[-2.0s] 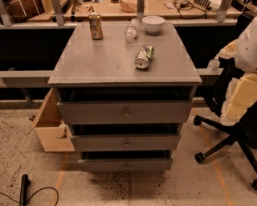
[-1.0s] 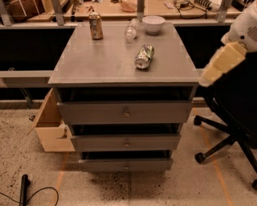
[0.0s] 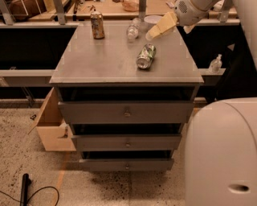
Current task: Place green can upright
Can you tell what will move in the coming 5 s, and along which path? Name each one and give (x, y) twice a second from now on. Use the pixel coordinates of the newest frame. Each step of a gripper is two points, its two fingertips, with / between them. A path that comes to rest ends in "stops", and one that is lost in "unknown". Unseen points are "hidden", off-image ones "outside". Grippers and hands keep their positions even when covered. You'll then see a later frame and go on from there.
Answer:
green can: (145, 56) (145, 56) (145, 56) (145, 56) (145, 56) (145, 56) (145, 56) (148, 57) (145, 44) (138, 27) (125, 14)
robot gripper: (148, 38)/(187, 32) (148, 38)/(188, 32) (144, 36)/(189, 36) (138, 34)/(187, 40) (131, 40)/(179, 45) (128, 47)/(171, 51) (131, 52)/(165, 54) (138, 58)/(157, 58) (135, 45)/(155, 44) (127, 26)/(147, 25) (114, 12)/(131, 10)

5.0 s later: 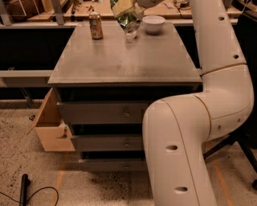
green can: (125, 14) (123, 14) (119, 11) (108, 12) (103, 18) (101, 29) (104, 50) (107, 29) (105, 20) (102, 18) (101, 20)
robot gripper: (114, 12)/(131, 10) (112, 12)/(129, 10) (108, 8)/(126, 7) (97, 9)/(115, 8) (92, 15)/(109, 13) (90, 27)/(108, 24) (94, 47)/(110, 43) (96, 27)/(113, 24) (93, 14)/(112, 12) (90, 9)/(110, 8) (89, 13)/(110, 12)

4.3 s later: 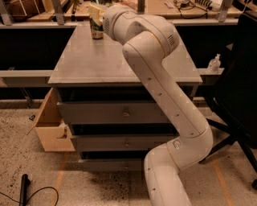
green can: (102, 17) (101, 19) (100, 22) (100, 25) (100, 33) (101, 40) (101, 45) (100, 50) (102, 53) (103, 57) (103, 59)
robot gripper: (90, 8)/(110, 6) (89, 12)/(110, 11) (88, 16)/(110, 15) (88, 20)/(110, 19) (88, 28)/(110, 27) (89, 34)/(111, 35) (89, 40)/(111, 40) (89, 45)/(111, 45) (90, 48)/(112, 48) (85, 50)/(122, 48) (83, 53)/(133, 49)

